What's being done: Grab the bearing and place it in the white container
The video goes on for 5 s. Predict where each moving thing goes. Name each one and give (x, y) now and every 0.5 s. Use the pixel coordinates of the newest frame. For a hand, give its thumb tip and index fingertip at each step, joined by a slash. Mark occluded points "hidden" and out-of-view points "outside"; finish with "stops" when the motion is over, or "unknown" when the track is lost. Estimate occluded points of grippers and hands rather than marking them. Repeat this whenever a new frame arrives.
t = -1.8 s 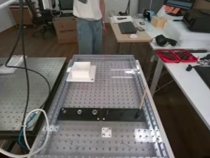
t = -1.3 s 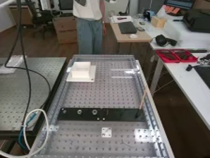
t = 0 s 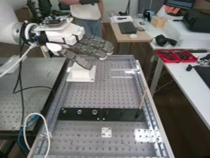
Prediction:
robot hand: (94, 51)/(113, 48) (95, 73)/(109, 76) (95, 95)/(105, 104) (97, 104)/(107, 117) (98, 106)/(110, 120) (99, 107)/(111, 121) (100, 108)/(112, 122) (100, 109)/(112, 123) stops
human hand in black glove on the left: (94, 1)/(100, 1) (95, 8)/(100, 9) (95, 16)/(99, 17) (96, 19)/(100, 22) (96, 21)/(101, 23) (96, 22)/(100, 25) (96, 23)/(101, 25) stops

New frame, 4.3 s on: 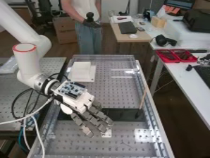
robot hand: (100, 110)/(112, 124) (100, 110)/(113, 124) (100, 110)/(113, 124) (100, 110)/(114, 124) (100, 110)/(114, 125) (102, 105)/(117, 119) (103, 99)/(119, 112) (100, 80)/(116, 86) (97, 67)/(113, 67) (94, 62)/(109, 60) (91, 59)/(105, 56)
human hand in black glove on the left: (96, 23)/(101, 26) (97, 24)/(101, 27) (97, 24)/(101, 27) (97, 24)/(101, 27) (97, 24)/(101, 27) (97, 21)/(102, 23) (97, 15)/(102, 17) (95, 12)/(100, 13) (94, 11)/(99, 12) (93, 10)/(98, 11) (92, 11)/(96, 12)
bare human hand on the right: (101, 34)/(101, 37) (101, 34)/(101, 37) (101, 34)/(101, 37) (101, 34)/(101, 37) (101, 34)/(101, 37) (101, 33)/(101, 37) (100, 32)/(101, 35) (97, 31)/(99, 34) (96, 31)/(97, 34) (95, 31)/(96, 34) (92, 30)/(94, 33)

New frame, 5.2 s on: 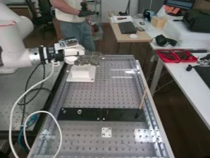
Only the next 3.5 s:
robot hand: (90, 58)/(103, 55) (88, 59)/(101, 56) (88, 61)/(101, 57) (87, 62)/(101, 60) (90, 50)/(104, 47) (92, 41)/(109, 34) (94, 47)/(111, 39) (96, 50)/(114, 42)
human hand in black glove on the left: (91, 12)/(96, 13) (91, 13)/(95, 14) (90, 14)/(95, 15) (90, 12)/(95, 13) (92, 1)/(97, 0) outside outside outside
bare human hand on the right: (91, 30)/(93, 33) (90, 29)/(92, 32) (90, 29)/(92, 33) (92, 31)/(94, 34) (112, 27)/(116, 28) (121, 28)/(127, 28) (121, 27)/(127, 26) (110, 29)/(114, 31)

